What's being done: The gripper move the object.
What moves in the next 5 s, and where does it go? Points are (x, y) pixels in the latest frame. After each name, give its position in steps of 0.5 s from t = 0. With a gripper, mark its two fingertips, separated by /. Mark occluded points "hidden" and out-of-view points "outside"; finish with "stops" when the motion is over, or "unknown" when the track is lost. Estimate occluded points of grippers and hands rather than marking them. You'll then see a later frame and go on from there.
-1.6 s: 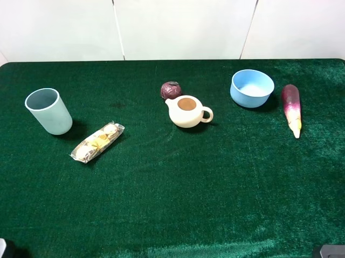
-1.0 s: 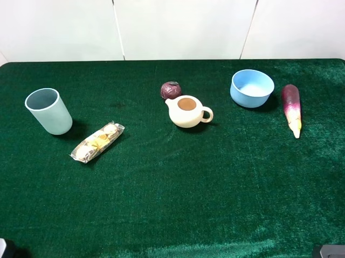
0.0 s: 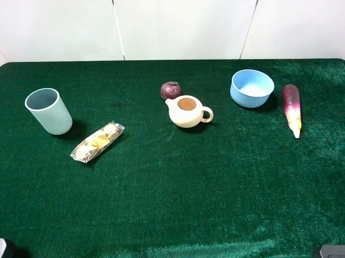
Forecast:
black robot gripper: outside outside (278, 69)/(288, 49) (257, 85)/(264, 65) (235, 102)/(241, 81) (233, 113)/(241, 90) (240, 116)/(247, 93) (240, 116)/(246, 96) (243, 108)/(245, 99) (244, 106)/(246, 100) (245, 104)/(247, 100)

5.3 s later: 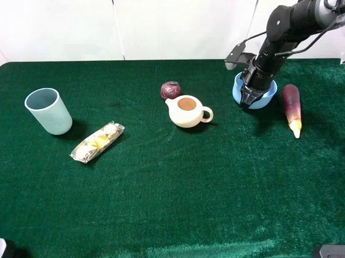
light blue bowl: (254, 90) (256, 75) (230, 59) (194, 47) (153, 57) (137, 94) (138, 135) (146, 150) stops
black robot gripper: (246, 103)/(247, 100) (248, 87)/(249, 84) (223, 72)/(224, 69) (190, 61)/(191, 58) (153, 72)/(153, 68) (135, 109)/(136, 105) (135, 150)/(136, 147) (143, 167)/(144, 163) (142, 166)/(143, 162) (142, 168)/(144, 161) (141, 173)/(144, 156)

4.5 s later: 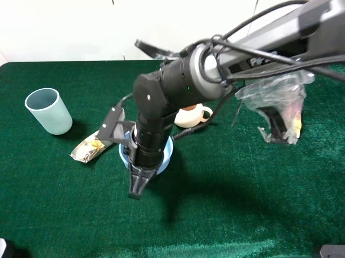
black robot gripper: (142, 168)/(144, 161) (141, 173)/(144, 156) (140, 177)/(145, 151) (139, 182)/(146, 146) (143, 169)/(151, 130) (150, 157)/(162, 114) (186, 146)/(198, 87) (264, 135)/(274, 46) outside outside outside

